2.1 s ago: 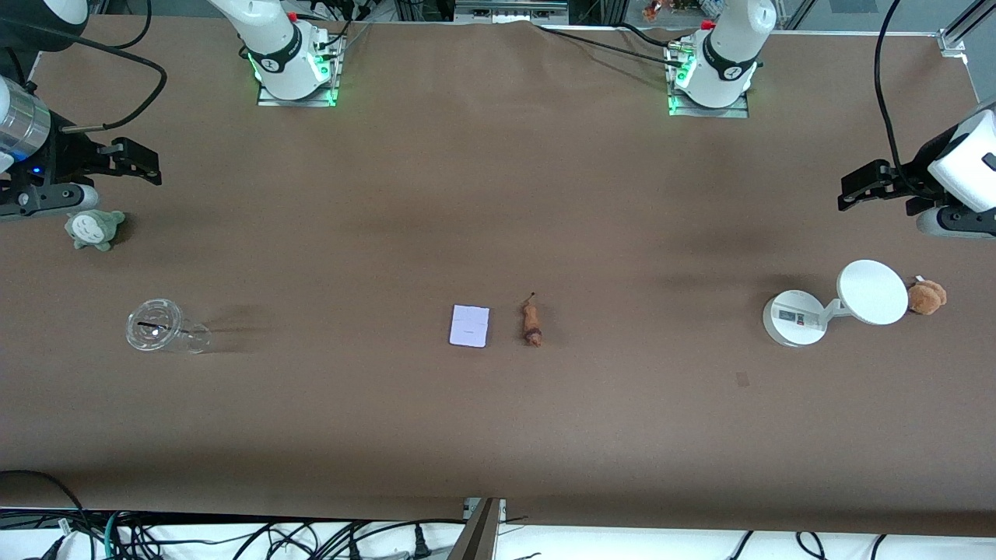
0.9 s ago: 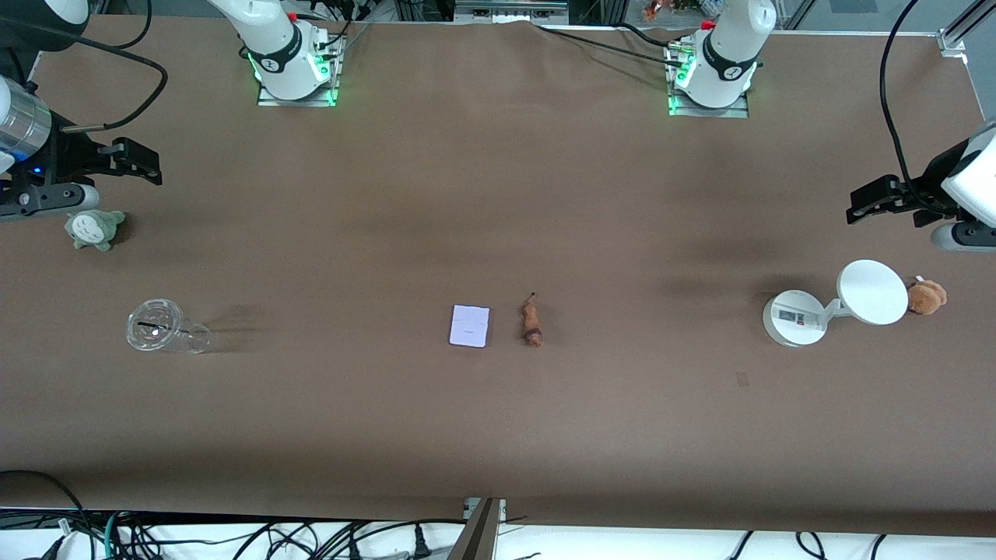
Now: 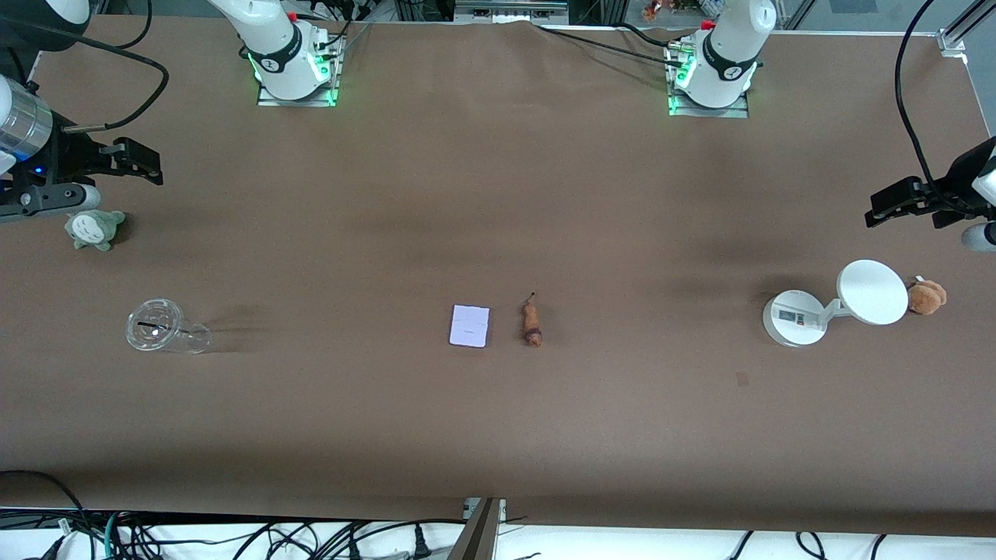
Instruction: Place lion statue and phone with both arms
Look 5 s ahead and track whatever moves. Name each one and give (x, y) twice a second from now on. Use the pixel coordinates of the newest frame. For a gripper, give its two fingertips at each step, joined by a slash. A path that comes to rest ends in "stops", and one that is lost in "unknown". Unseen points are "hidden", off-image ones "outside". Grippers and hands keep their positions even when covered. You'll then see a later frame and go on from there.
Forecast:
robot's left gripper: (870, 220)/(933, 221) (872, 219)/(936, 221) (789, 256)/(845, 255) (649, 307)/(696, 298) (539, 326)/(582, 312) (514, 327)/(555, 315) (510, 329)/(550, 318) (520, 332)/(549, 325) (525, 330)/(541, 327) (553, 335)/(569, 332) (639, 333)/(657, 332)
robot's right gripper: (96, 188)/(157, 179) (97, 188)/(158, 179) (97, 188)/(158, 180) (97, 188)/(159, 180) (99, 189)/(161, 180) (101, 189)/(162, 180) (101, 189)/(162, 180) (101, 189)/(162, 180) (103, 189)/(164, 180) (115, 196)/(173, 186) (184, 225)/(241, 218)

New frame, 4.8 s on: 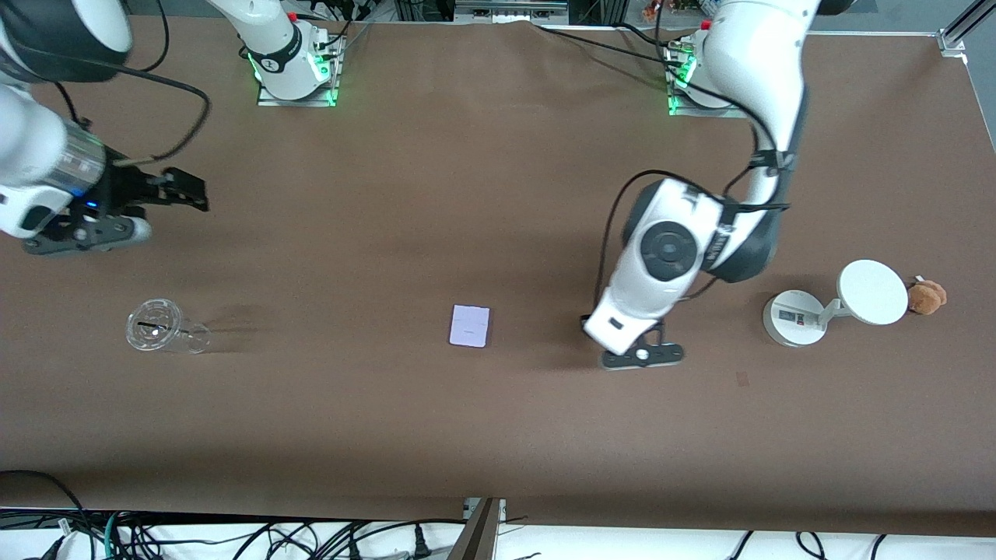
lavender folded phone: (470, 325) (470, 325) (470, 325) (470, 325) (470, 325) (470, 325) (470, 325) (469, 326) (434, 338) (369, 358) (322, 362)
robot's left gripper: (602, 336)/(620, 335) (681, 322)/(698, 322) (688, 315)/(705, 316) (700, 320)/(717, 320) (720, 330)/(737, 331) (722, 332)/(740, 333) (709, 331)/(751, 334) (712, 299)/(761, 303) (793, 223)/(852, 225) (809, 189)/(873, 192) (828, 163)/(892, 165)
robot's right gripper: (147, 216)/(205, 207) (241, 260)/(295, 256) (343, 299)/(391, 301) (401, 312)/(444, 314) (433, 323)/(474, 322) (443, 333)/(483, 332) (448, 335)/(487, 334) (449, 339)/(483, 337) (415, 351)/(450, 349) (342, 373)/(378, 368) (301, 375)/(337, 370)

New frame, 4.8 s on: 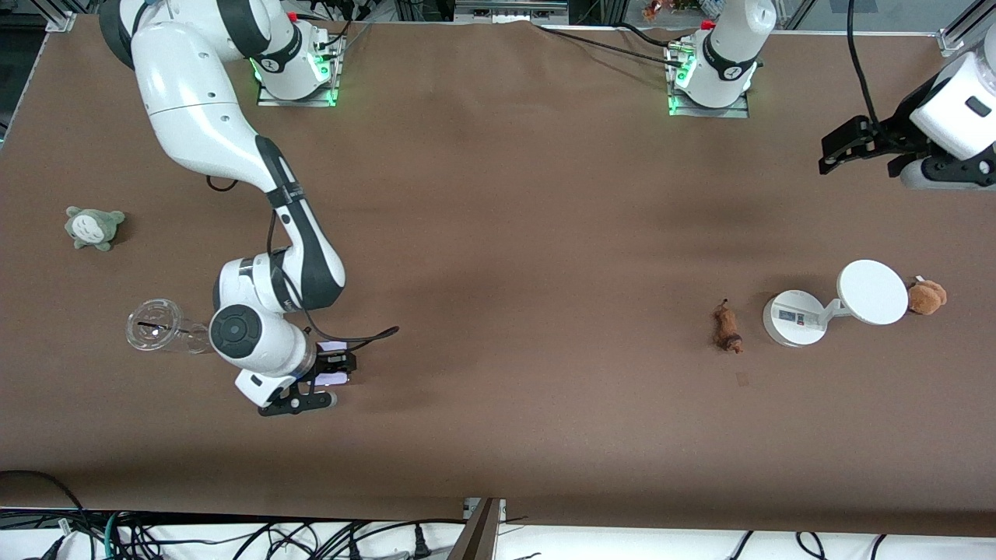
lavender folded phone: (330, 362) (306, 360) (281, 358) (267, 356) (257, 356) (247, 356) stops
robot's left gripper: (823, 168)/(887, 170) (822, 177)/(885, 179) (830, 183)/(893, 184) (853, 191)/(919, 190) (851, 204)/(917, 202) stops
robot's right gripper: (309, 375)/(345, 370) (278, 374)/(314, 370) (250, 369)/(285, 365) (249, 366)/(284, 363) (235, 366)/(270, 361) (227, 364)/(268, 357) (201, 350)/(246, 342) (146, 285)/(199, 277) (78, 194)/(142, 187) (87, 194)/(149, 187) (109, 177)/(169, 170)

